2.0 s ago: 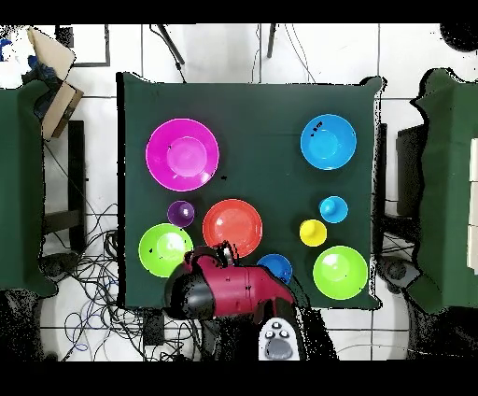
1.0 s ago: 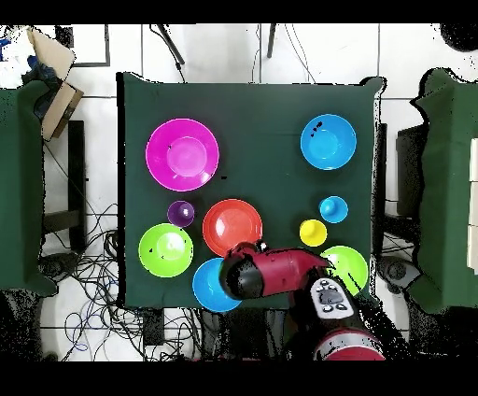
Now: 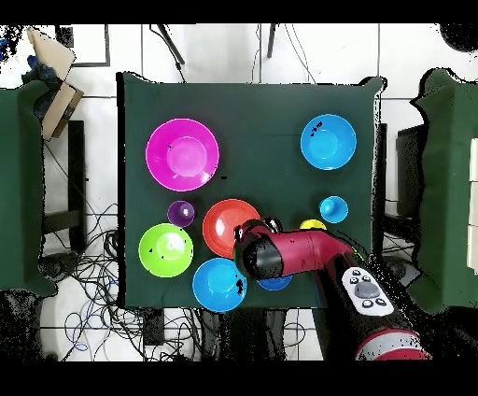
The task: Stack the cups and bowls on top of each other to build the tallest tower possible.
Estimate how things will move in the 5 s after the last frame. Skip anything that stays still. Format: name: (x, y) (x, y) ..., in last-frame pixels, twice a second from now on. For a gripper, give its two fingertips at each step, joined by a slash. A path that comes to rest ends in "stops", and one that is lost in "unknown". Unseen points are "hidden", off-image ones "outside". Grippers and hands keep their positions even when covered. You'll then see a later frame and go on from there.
red bowl: (232, 229) (232, 229) (232, 229) (233, 228) (233, 226) (230, 223) (229, 212) (240, 192) (255, 169) (258, 149) (247, 139)
gripper: (249, 222)/(262, 218) (251, 220)/(263, 215) (251, 223)/(263, 218) (247, 222)/(259, 218) (252, 218)/(255, 216) (249, 211)/(252, 209) (246, 198)/(247, 198) (261, 180)/(261, 180) (281, 156)/(281, 156) (283, 137)/(283, 137) (276, 125)/(276, 125)

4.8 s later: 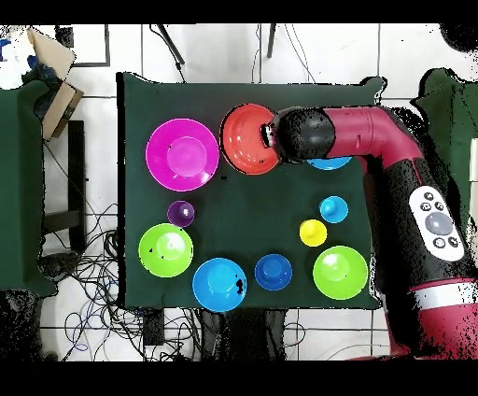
red bowl: (254, 139) (231, 138) (202, 140) (187, 145) (187, 150) (186, 149) (186, 151) (184, 155) stops
gripper: (279, 127)/(279, 127) (254, 123)/(254, 123) (221, 123)/(221, 123) (203, 128)/(203, 128) (207, 135)/(207, 135) (204, 135)/(204, 135) (195, 132)/(208, 127) (200, 120)/(215, 115) (214, 112)/(229, 107) (254, 116)/(270, 113) (289, 134)/(304, 129)

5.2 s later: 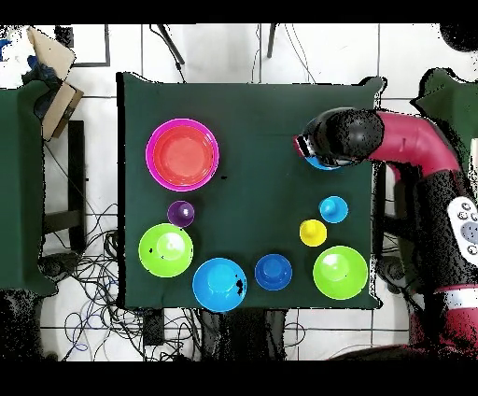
gripper: (303, 141)/(317, 134) (338, 155)/(352, 145) (347, 164)/(360, 153) (334, 175)/(346, 164) (327, 179)/(338, 169) (324, 182)/(334, 171) (319, 182)/(330, 171) (315, 174)/(325, 163) (311, 171)/(321, 160) (312, 171)/(321, 160) (317, 173)/(327, 162)

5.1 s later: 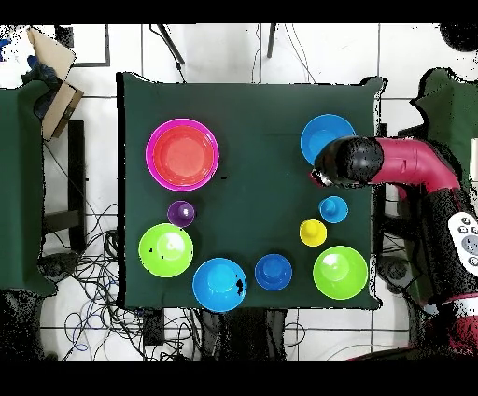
gripper: (318, 173)/(328, 162) (324, 173)/(335, 162) (342, 180)/(353, 169) (346, 190)/(357, 180) (342, 192)/(353, 182) (335, 192)/(345, 181) (329, 194)/(338, 183) (320, 196)/(329, 185) (319, 195)/(328, 184) (327, 191)/(336, 180) (336, 188)/(346, 177)

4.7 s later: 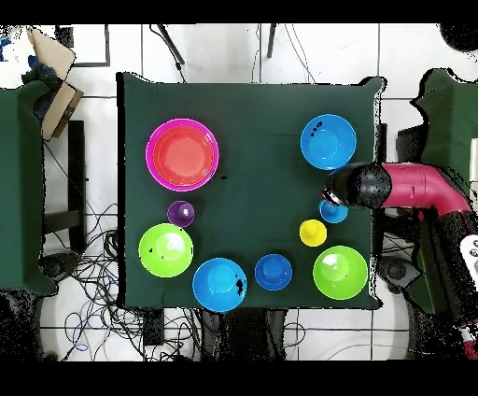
small light blue cup: (334, 209) (334, 209) (333, 209) (333, 209) (333, 209) (333, 209) (332, 206) (334, 204) (336, 207) (341, 212) (347, 224)
gripper: (331, 189)/(340, 178) (338, 188)/(348, 177) (333, 194)/(343, 183) (330, 195)/(339, 184) (329, 195)/(339, 183) (324, 198)/(333, 187) (324, 192)/(333, 181) (325, 191)/(334, 180) (327, 194)/(336, 182) (332, 200)/(341, 188) (338, 206)/(347, 195)

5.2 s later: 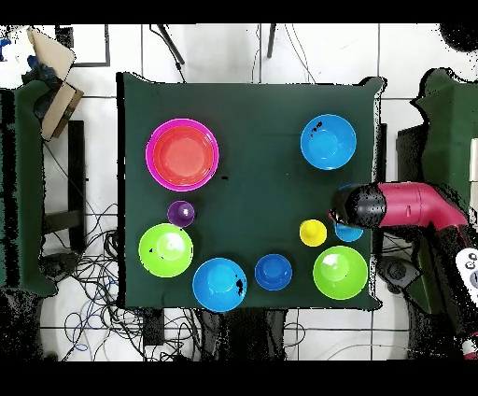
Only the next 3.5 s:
gripper: (340, 209)/(349, 197) (344, 213)/(353, 201) (344, 213)/(353, 202) (344, 214)/(354, 203) (346, 219)/(355, 208) (345, 220)/(354, 209) (342, 221)/(350, 210) (338, 225)/(346, 213)

